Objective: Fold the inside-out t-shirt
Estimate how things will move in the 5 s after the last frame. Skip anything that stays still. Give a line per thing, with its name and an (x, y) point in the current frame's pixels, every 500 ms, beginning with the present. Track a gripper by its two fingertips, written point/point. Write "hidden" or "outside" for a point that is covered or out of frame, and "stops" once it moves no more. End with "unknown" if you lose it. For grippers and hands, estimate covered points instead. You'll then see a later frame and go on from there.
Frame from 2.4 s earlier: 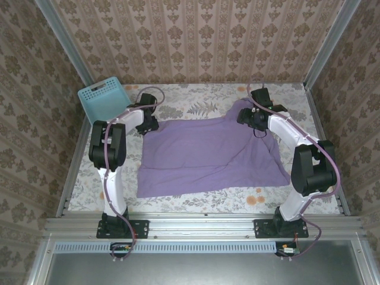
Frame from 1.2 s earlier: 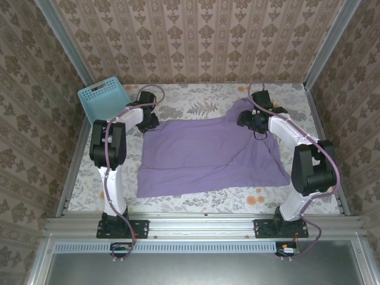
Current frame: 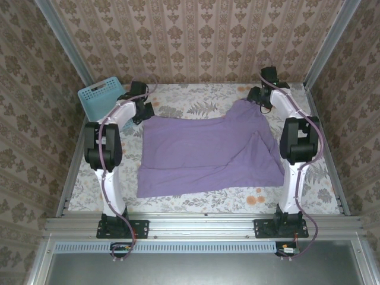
purple t-shirt: (211, 151) (211, 150) (211, 150) (211, 150) (211, 150) (211, 150) (210, 151) (209, 163) stops
robot's left gripper: (146, 116)/(146, 116) (144, 112)/(144, 111) (144, 112)/(144, 112) (144, 116)/(144, 116) (140, 114)/(140, 114) (143, 115)/(143, 115) (136, 120)/(137, 120) (131, 148)/(132, 148) (132, 176)/(136, 172) (138, 161)/(144, 158) (145, 163)/(152, 159)
robot's right gripper: (251, 98)/(263, 103) (251, 98)/(260, 100) (256, 100)/(258, 100) (258, 98)/(258, 99) (261, 84)/(262, 84) (260, 98)/(260, 98) (270, 106)/(270, 106) (279, 139)/(279, 139) (275, 165)/(280, 171) (259, 146)/(268, 151) (242, 144)/(251, 146)

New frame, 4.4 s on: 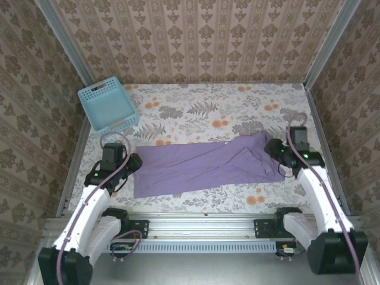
robot's left gripper: (132, 163)/(138, 160) (144, 163)/(152, 160) (144, 164)/(152, 161) (140, 168)/(148, 164) (139, 168)/(147, 164) (142, 164)/(150, 161) (140, 164)/(148, 160) (145, 155)/(154, 151) (142, 153)/(149, 148) (136, 157)/(148, 151) (139, 166)/(151, 159)
robot's right gripper: (269, 147)/(277, 153) (243, 144)/(252, 146) (243, 149)/(246, 149) (247, 164)/(249, 164) (242, 169)/(252, 171) (258, 173)/(264, 177) (263, 162)/(272, 167) (250, 138)/(260, 144) (258, 138)/(265, 143) (262, 142)/(278, 152) (257, 155)/(271, 161)

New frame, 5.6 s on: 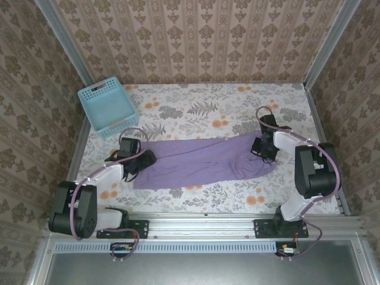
purple t-shirt: (206, 161) (210, 160) (214, 160) (213, 159) (206, 161) (203, 163) stops
robot's left gripper: (141, 165)/(152, 158) (152, 166)/(165, 162) (153, 167)/(165, 163) (167, 167)/(175, 164) (168, 166)/(173, 165) (172, 167)/(176, 166) (166, 170)/(171, 168) (156, 162)/(166, 159) (149, 163)/(158, 158) (161, 167)/(171, 164) (167, 179)/(173, 178)
robot's right gripper: (259, 155)/(259, 155) (275, 149)/(275, 149) (278, 126)/(278, 126) (225, 133)/(225, 133) (196, 149)/(197, 149) (188, 150)/(188, 150) (178, 154)/(187, 153) (207, 145)/(218, 146) (186, 172)/(194, 169) (193, 160)/(202, 157) (216, 153)/(225, 153)

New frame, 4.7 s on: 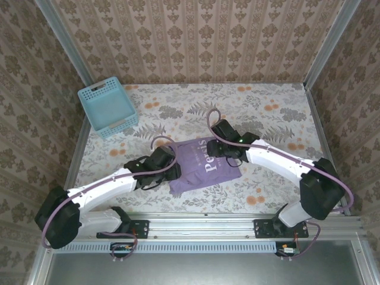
robot's left gripper: (167, 172)/(177, 170) (167, 182)/(167, 182) (167, 179)/(174, 179) (172, 184)/(175, 184) (164, 178)/(166, 178) (187, 179)/(192, 180) (176, 168)/(182, 167) (174, 151)/(184, 151) (159, 162)/(170, 159) (173, 151)/(179, 149) (169, 150)/(178, 147)
robot's right gripper: (210, 149)/(219, 148) (224, 159)/(233, 160) (226, 161)/(234, 162) (232, 166)/(240, 169) (235, 170)/(244, 173) (228, 148)/(237, 151) (232, 165)/(239, 169) (226, 167)/(234, 170) (207, 141)/(218, 141) (200, 140)/(209, 139) (202, 139)/(208, 139)

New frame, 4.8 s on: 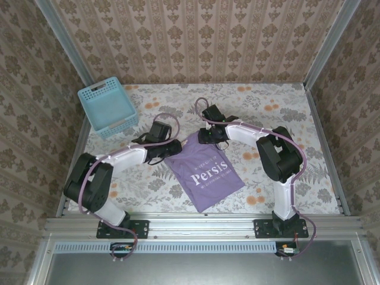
robot's left gripper: (175, 149)/(180, 148) (163, 156)/(172, 153) (171, 155)/(175, 153) (177, 141)/(178, 140) (171, 154)/(178, 151) (176, 152)/(182, 149) (184, 145)/(185, 145) (181, 144)/(181, 143) (173, 150)/(180, 147) (177, 151)/(184, 149) (184, 148)/(184, 148)
robot's right gripper: (202, 139)/(208, 139) (202, 139)/(209, 139) (202, 140)/(207, 140) (210, 137)/(211, 137) (217, 145)/(218, 145) (217, 143)/(218, 143) (219, 140)/(220, 140) (224, 136)/(225, 137) (221, 137)/(232, 139) (219, 140)/(230, 143) (218, 143)/(221, 143)

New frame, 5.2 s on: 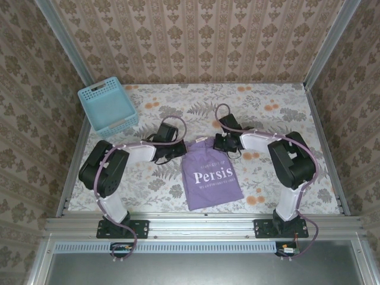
purple t-shirt: (211, 173) (205, 160) (199, 119) (206, 149) (208, 152) (208, 147) (207, 146) (207, 146) (207, 145) (210, 142) (221, 130)
robot's left gripper: (185, 150)/(185, 150) (178, 142)/(178, 141) (170, 93)/(170, 93) (185, 170)/(185, 170) (186, 142)/(186, 142) (184, 135)/(184, 135) (182, 132)/(185, 131) (173, 134)/(183, 132) (180, 143)/(186, 142) (160, 138)/(173, 135) (133, 144)/(149, 139)
robot's right gripper: (217, 146)/(218, 146) (222, 138)/(223, 138) (222, 91)/(222, 91) (228, 162)/(229, 162) (227, 141)/(228, 142) (226, 134)/(227, 134) (224, 132)/(229, 133) (222, 131)/(234, 132) (217, 146)/(229, 148) (199, 147)/(216, 146) (224, 125)/(242, 124)

